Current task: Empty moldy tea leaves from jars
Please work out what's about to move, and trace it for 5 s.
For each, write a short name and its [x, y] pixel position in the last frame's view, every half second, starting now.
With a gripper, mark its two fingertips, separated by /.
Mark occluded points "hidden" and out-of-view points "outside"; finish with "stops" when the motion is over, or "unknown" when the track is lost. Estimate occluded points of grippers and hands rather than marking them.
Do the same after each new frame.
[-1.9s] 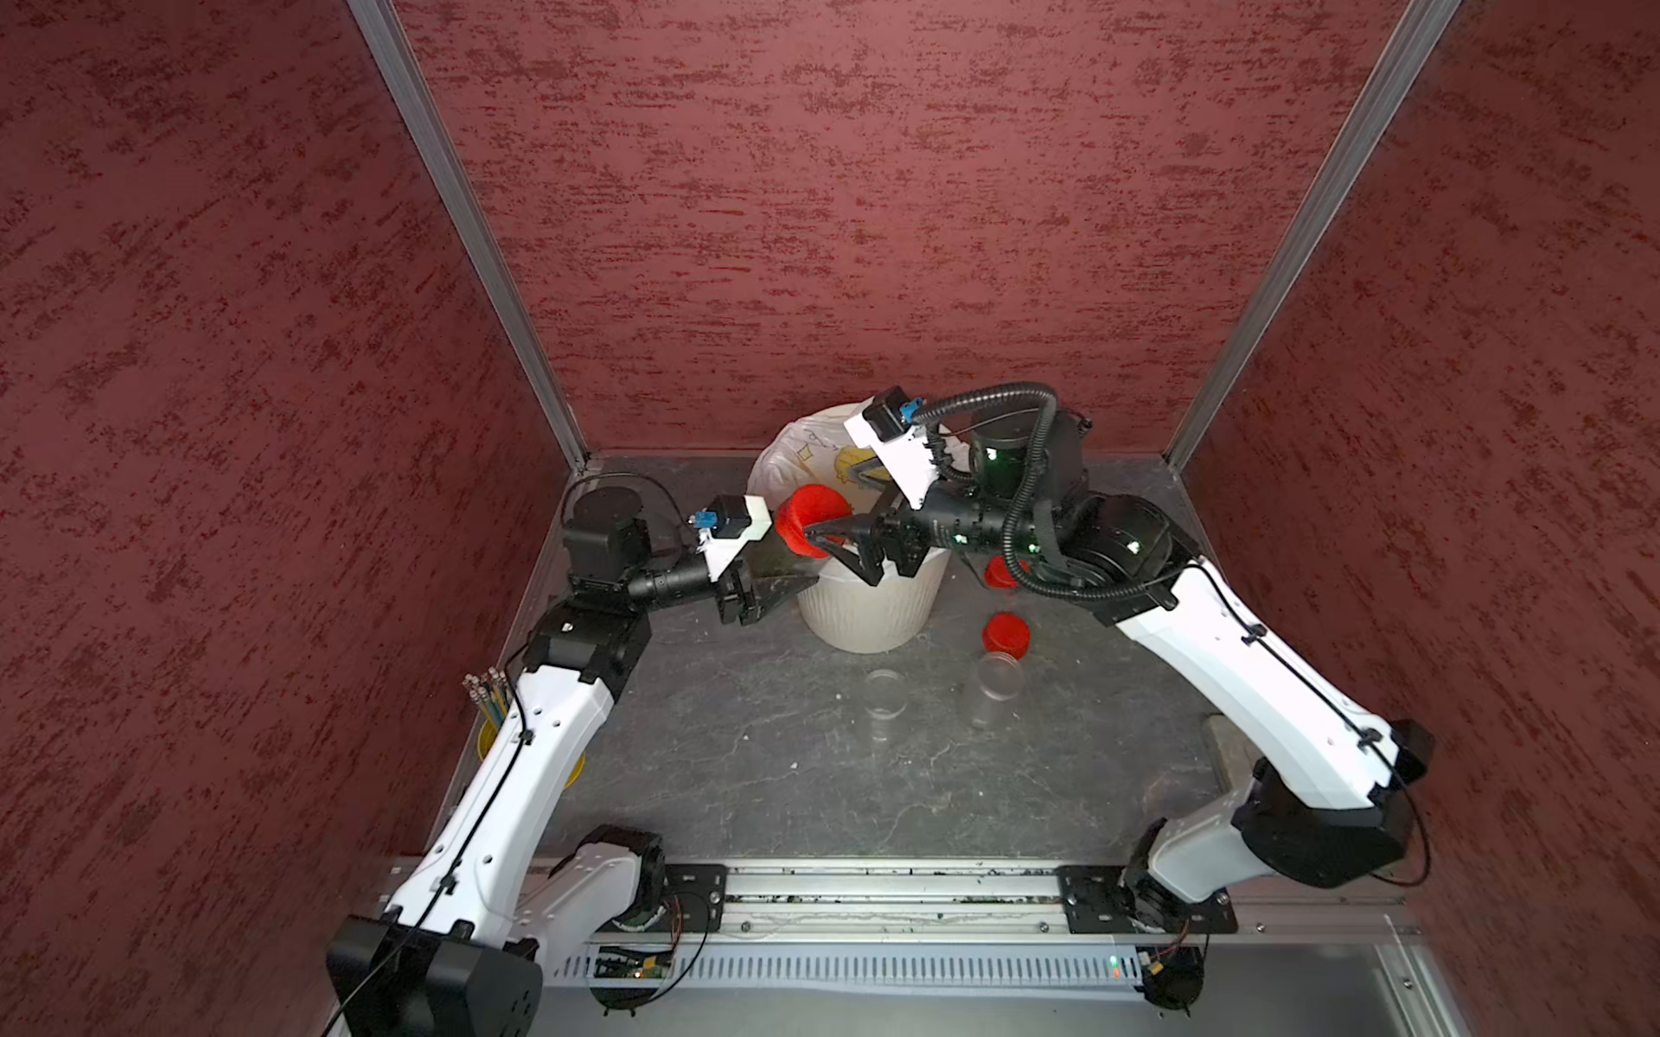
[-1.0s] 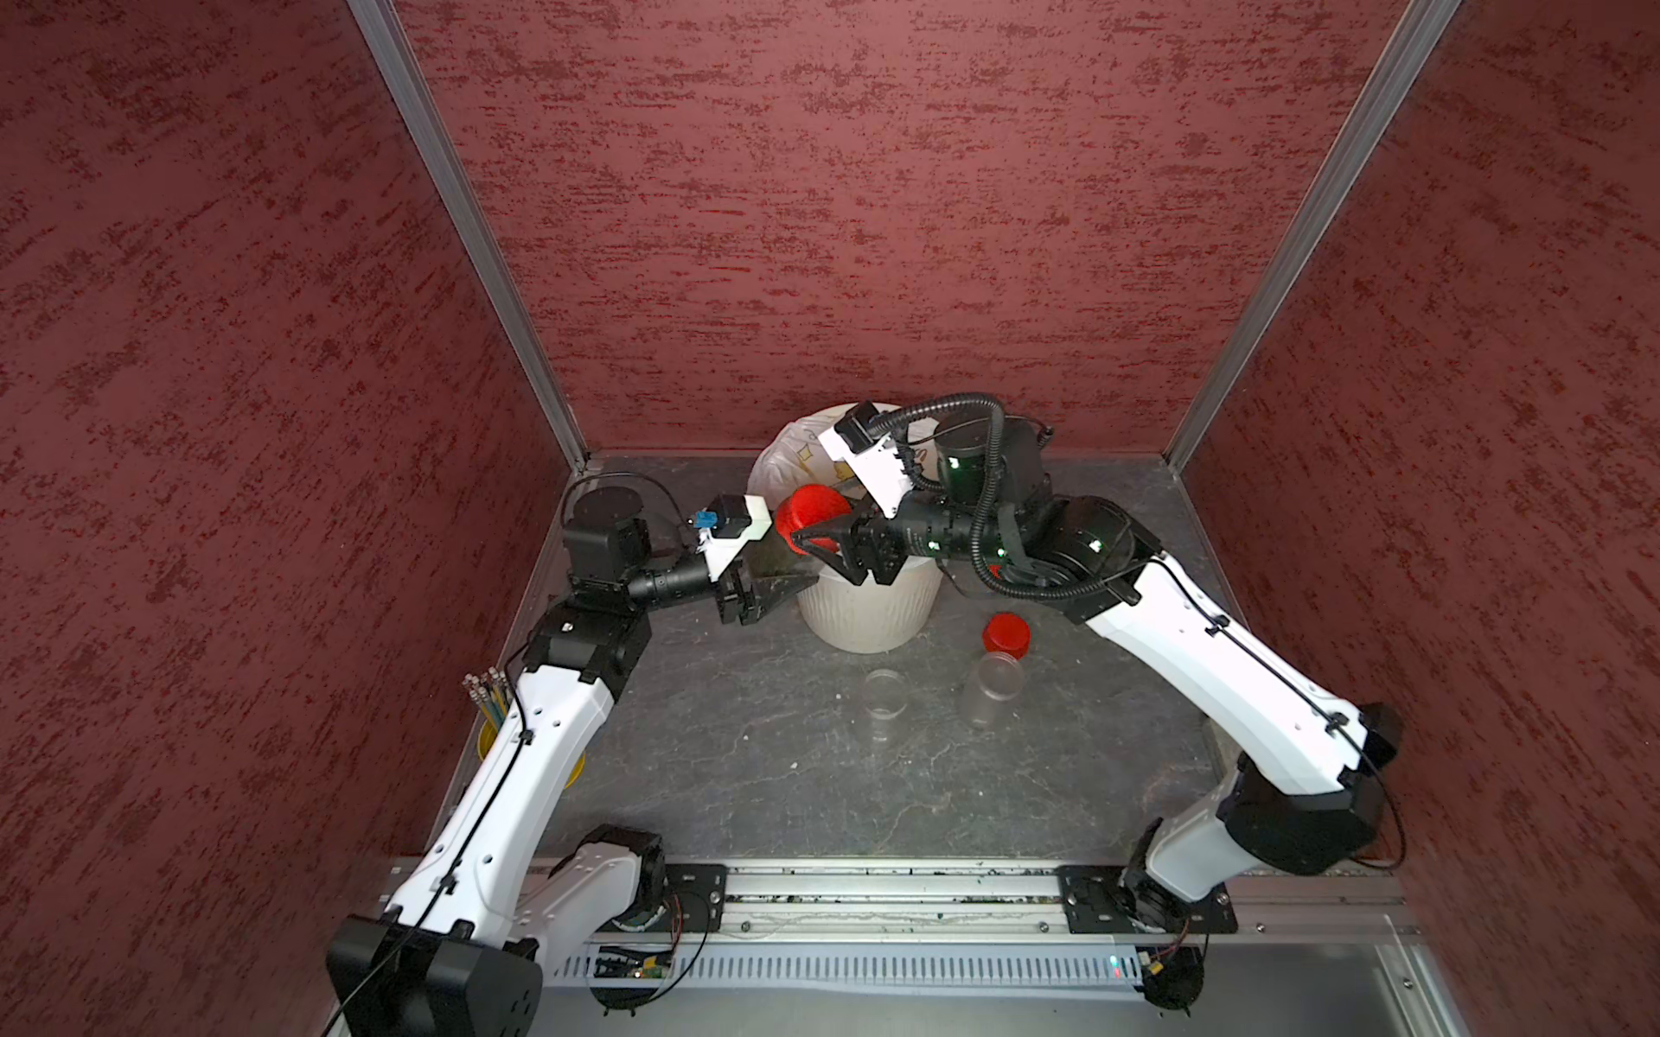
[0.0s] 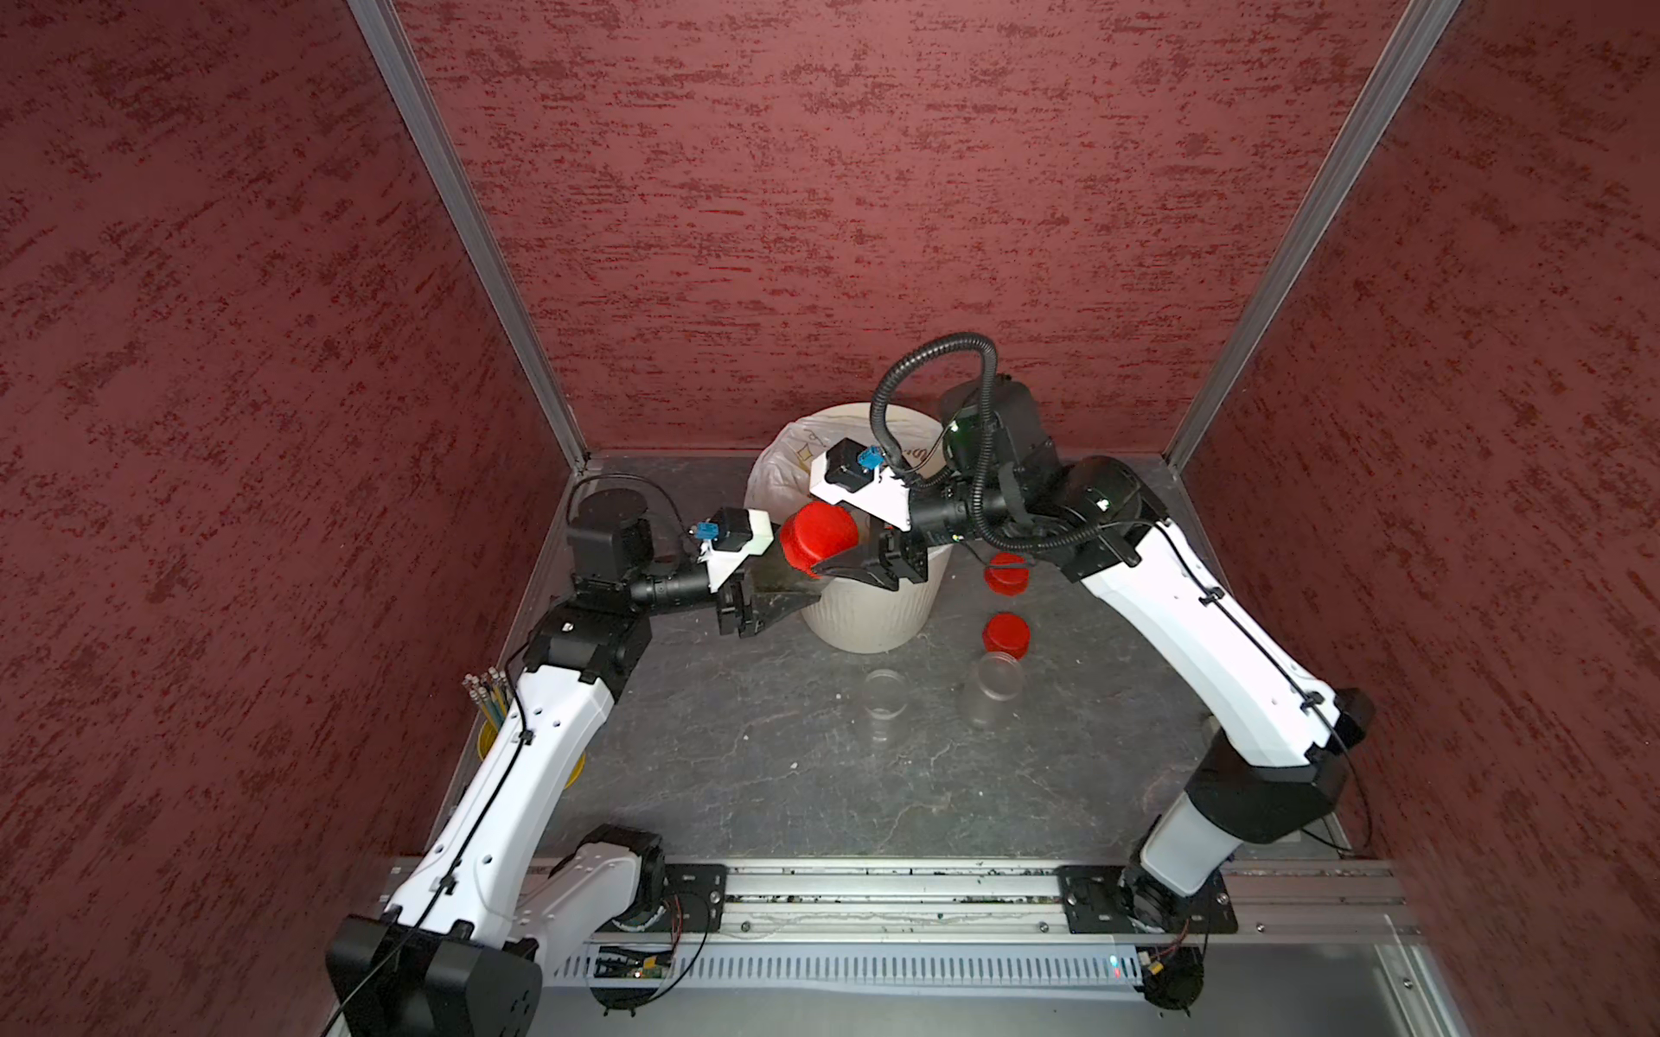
robot's right gripper: [817, 564]/[821, 506] [822, 580]/[826, 494] [815, 550]/[850, 474] [808, 531]/[854, 476] [796, 537]/[838, 487] [793, 539]/[825, 500] [793, 542]/[823, 501] [808, 556]/[820, 501] [815, 572]/[816, 498] [821, 552]/[851, 475] [809, 545]/[851, 490]

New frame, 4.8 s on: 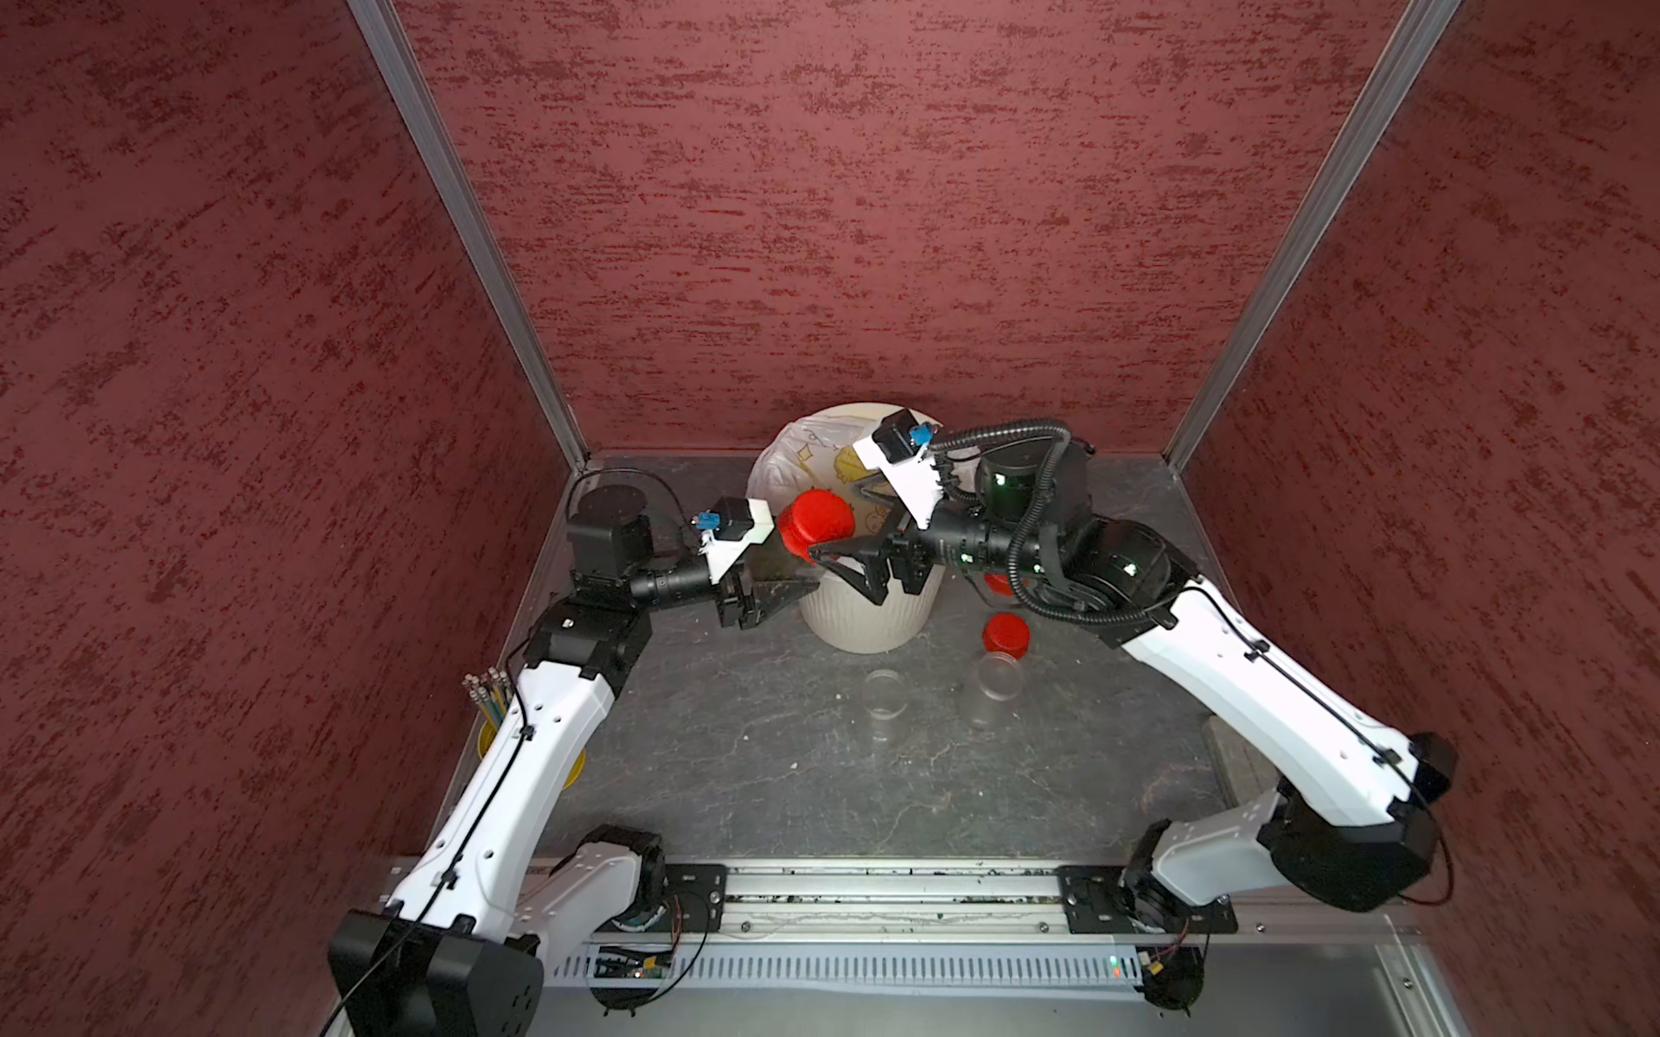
robot's right gripper: [812, 548]/[852, 490] [801, 543]/[842, 492] [797, 544]/[834, 500] [800, 544]/[829, 504] [813, 559]/[824, 504] [815, 571]/[815, 502] [825, 552]/[854, 472] [789, 549]/[831, 491] [794, 543]/[829, 502] stops

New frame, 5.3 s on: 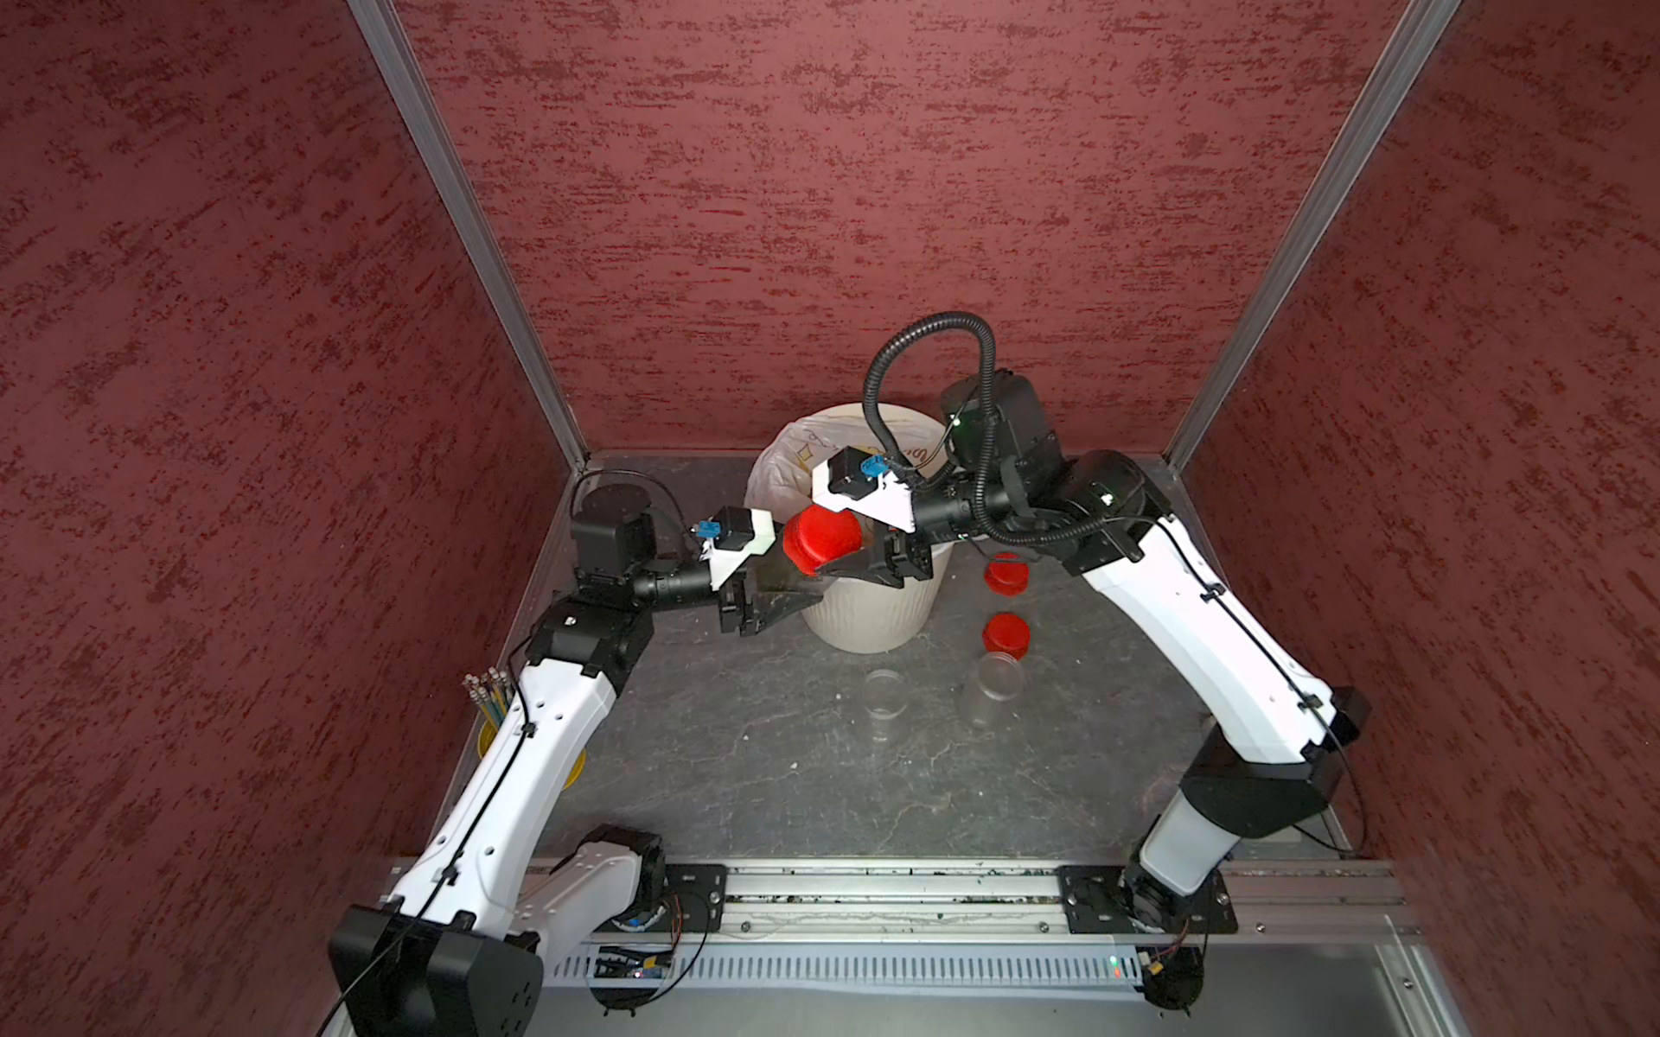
red jar lid: [822, 539] [820, 534] [817, 531] [817, 529] [819, 531] [821, 533] [824, 535] [827, 536] [867, 474] [955, 475] [1053, 495]
robot's right gripper: [820, 566]/[820, 505] [824, 579]/[831, 491] [823, 536]/[865, 466] [789, 543]/[836, 493] [794, 539]/[827, 502] [799, 550]/[823, 502] [813, 564]/[816, 504] [824, 571]/[821, 508] [834, 509]/[854, 453] [954, 433]/[995, 411] [1035, 492]/[1075, 494]

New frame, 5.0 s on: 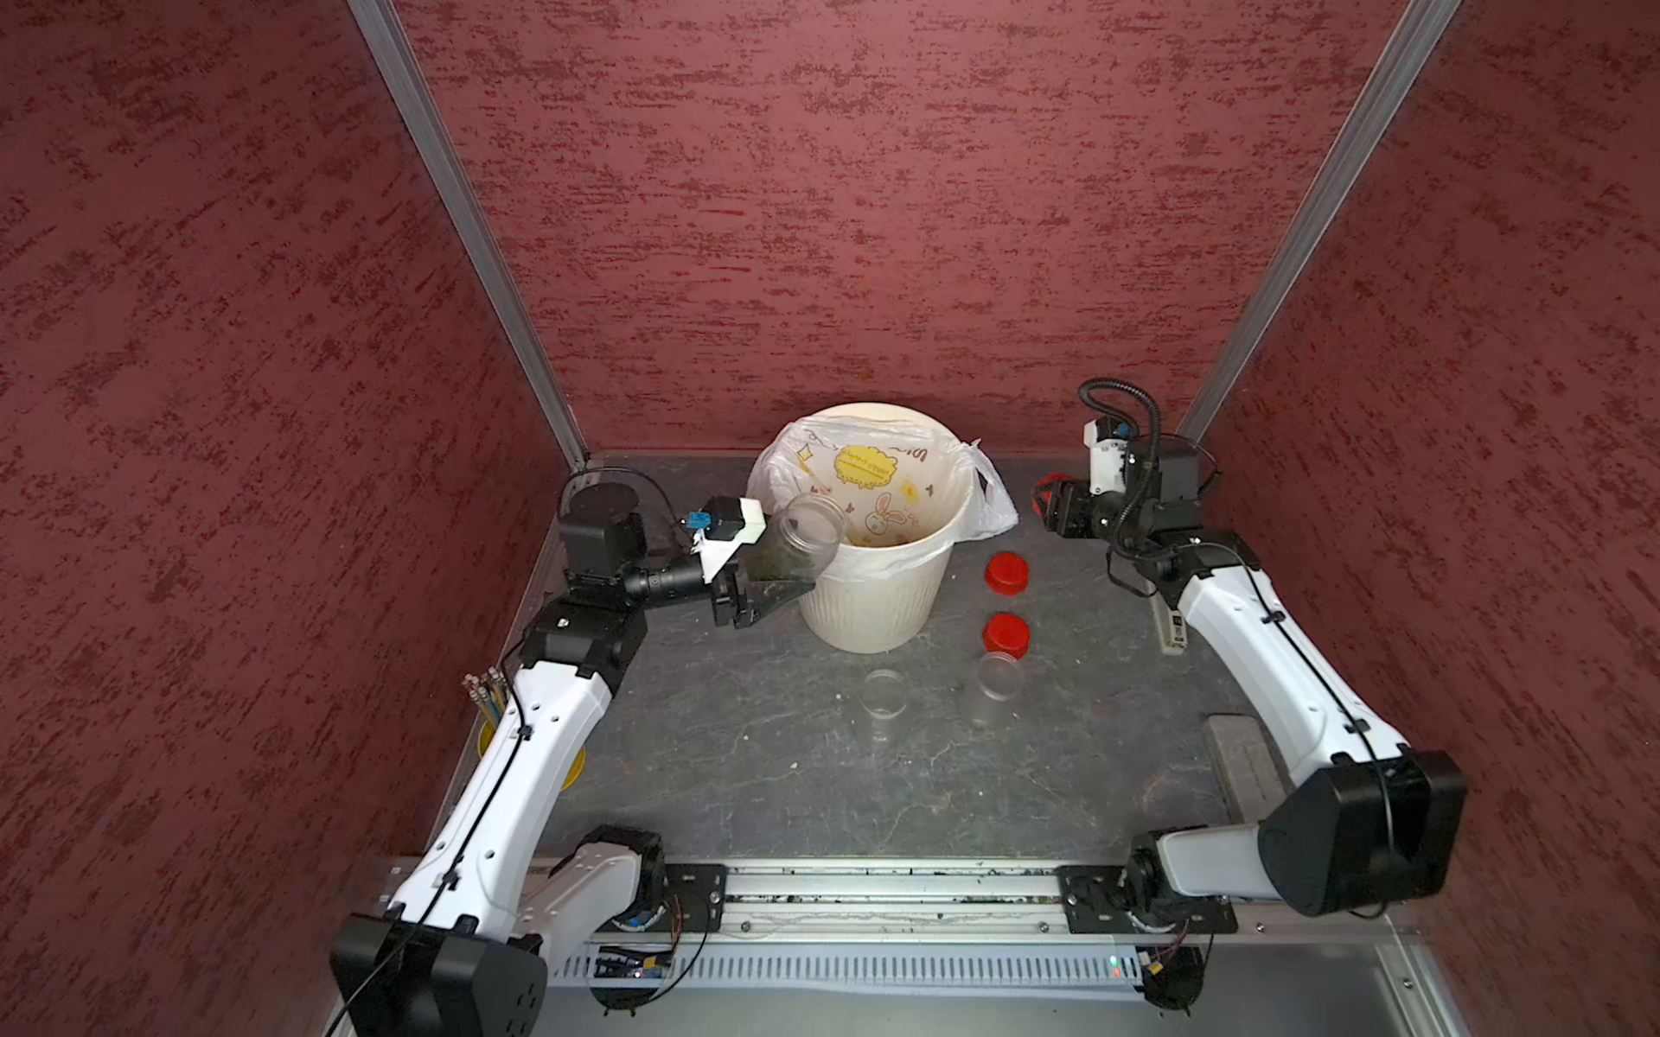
clear jar of tea leaves: [794, 544] [794, 544] [794, 544] [794, 544] [794, 544] [794, 543] [794, 539] [786, 482] [812, 485] [840, 487] [846, 493]
red jar lid: [1053, 495] [1056, 541] [1058, 577] [1058, 597] stops
robot's left gripper: [796, 525]/[812, 581] [796, 525]/[811, 581] [796, 525]/[811, 581] [796, 525]/[811, 581] [796, 524]/[811, 581] [796, 524]/[811, 580] [793, 522]/[810, 577] [772, 462]/[799, 517] [782, 453]/[801, 510] [786, 436]/[786, 493] [791, 421]/[779, 476]
robot's right gripper: [1035, 492]/[1075, 494] [1043, 540]/[1079, 550] [1045, 566]/[1080, 577] [1044, 584]/[1080, 595] [1044, 586]/[1080, 596] [1041, 586]/[1083, 597] [1040, 573]/[1087, 588] [1053, 526]/[1108, 544] [1057, 511]/[1111, 526] stops

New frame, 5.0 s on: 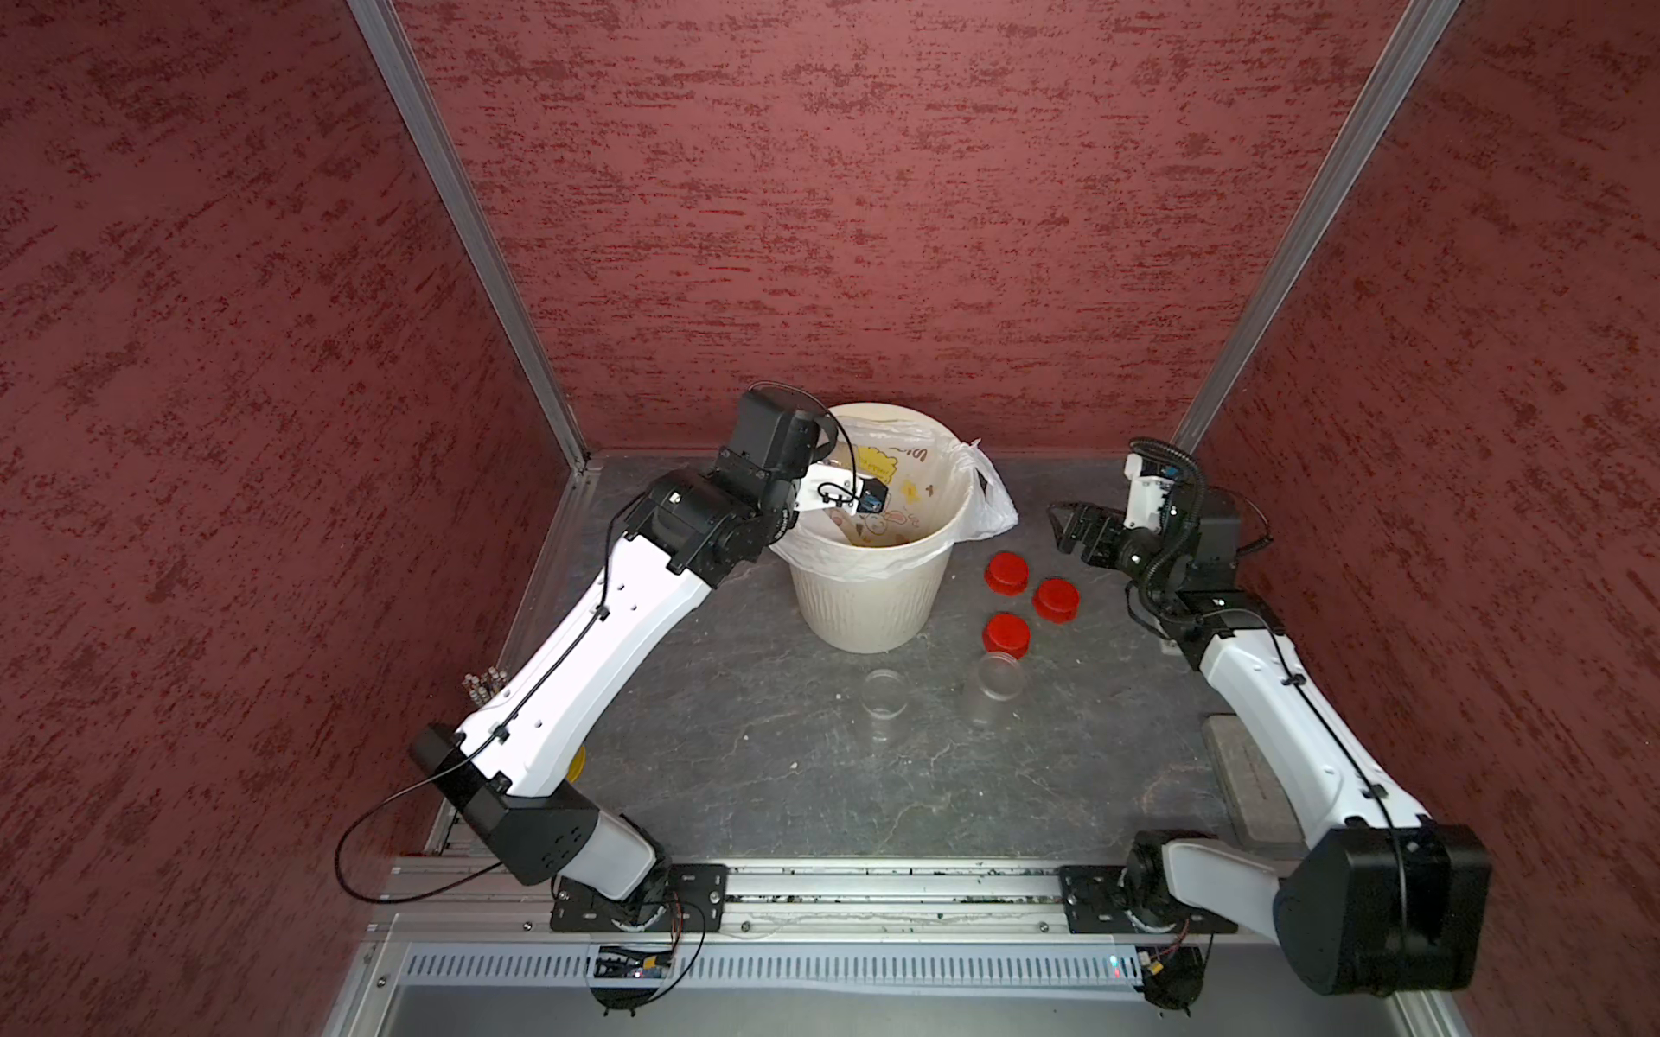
robot's left gripper: [791, 421]/[779, 476] [804, 426]/[788, 480] [802, 429]/[786, 482] [799, 434]/[782, 486] [802, 437]/[784, 490] [805, 430]/[788, 484] [824, 430]/[806, 485] [811, 438]/[793, 493] [807, 444]/[790, 498] [808, 453]/[791, 506] [819, 443]/[802, 497]

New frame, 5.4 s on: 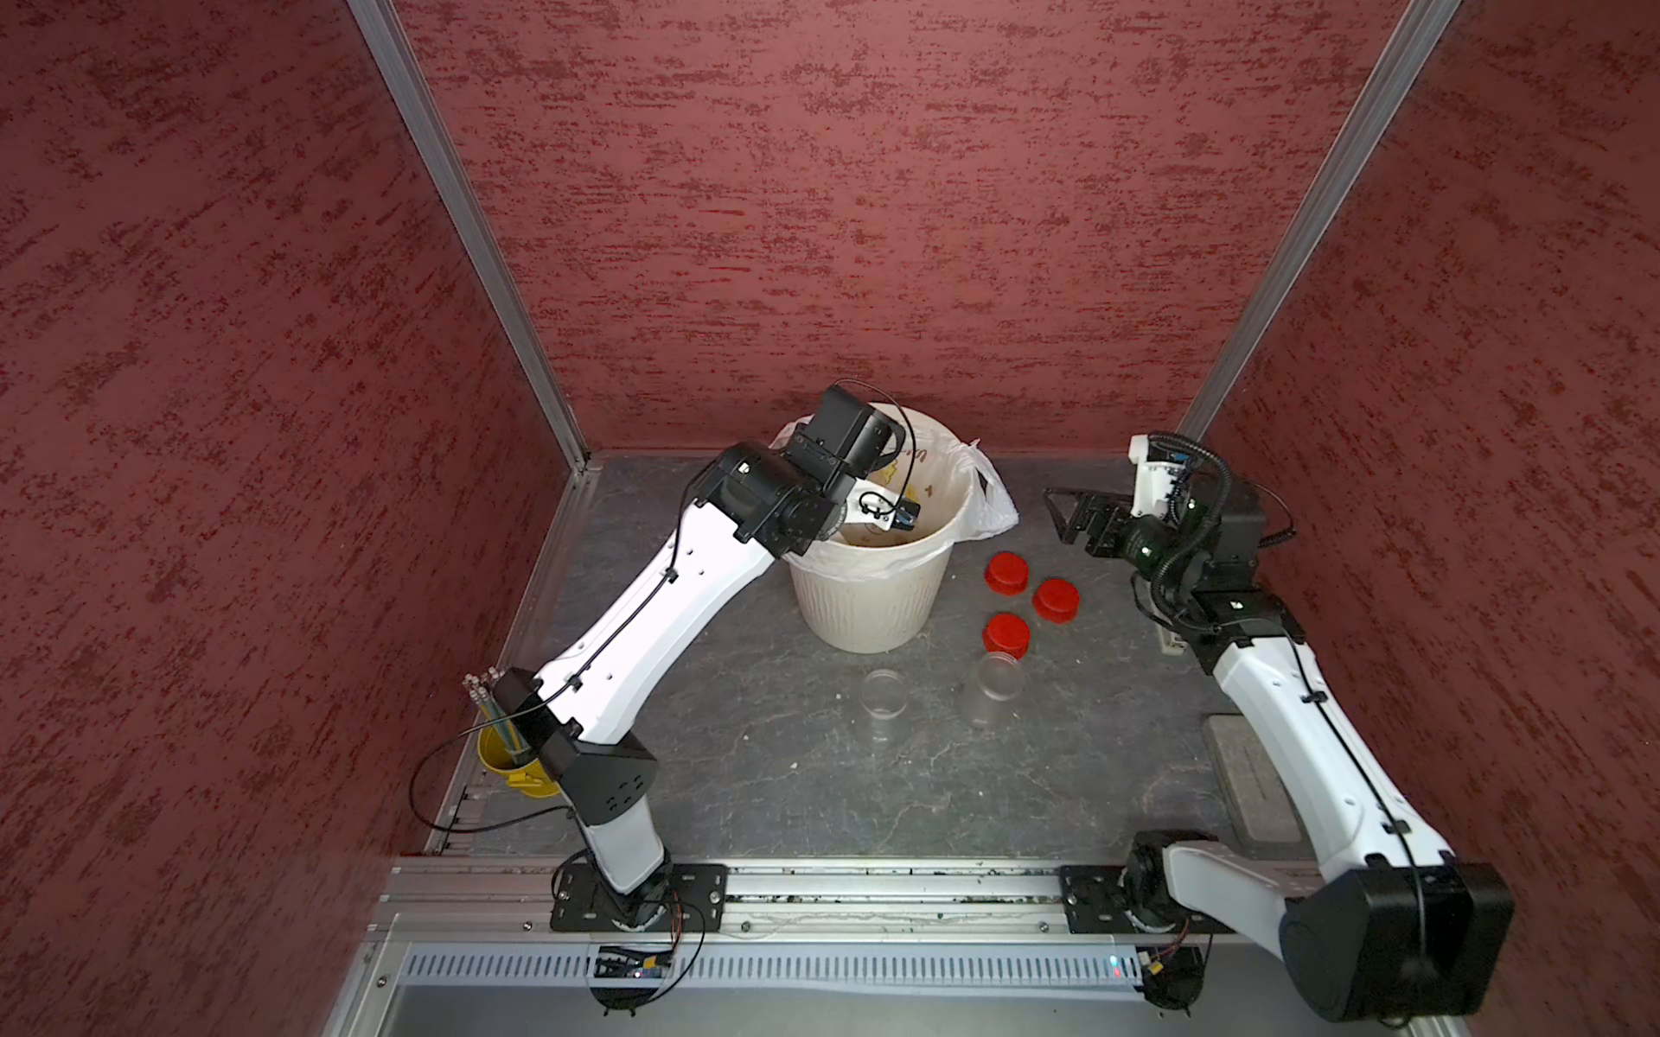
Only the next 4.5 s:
robot's left gripper: [821, 444]/[804, 498] [825, 432]/[807, 486] [830, 426]/[811, 480] [833, 430]/[813, 483] [823, 436]/[803, 489] [826, 437]/[806, 489] [824, 447]/[815, 502] [827, 432]/[835, 488] stops
robot's right gripper: [1043, 490]/[1091, 498] [1041, 486]/[1089, 493] [1036, 483]/[1084, 489] [1033, 481]/[1080, 486] [1030, 482]/[1077, 487] [1026, 483]/[1073, 488] [1008, 477]/[1051, 475] [938, 489]/[966, 469] [916, 484]/[934, 467] [898, 475]/[912, 461]

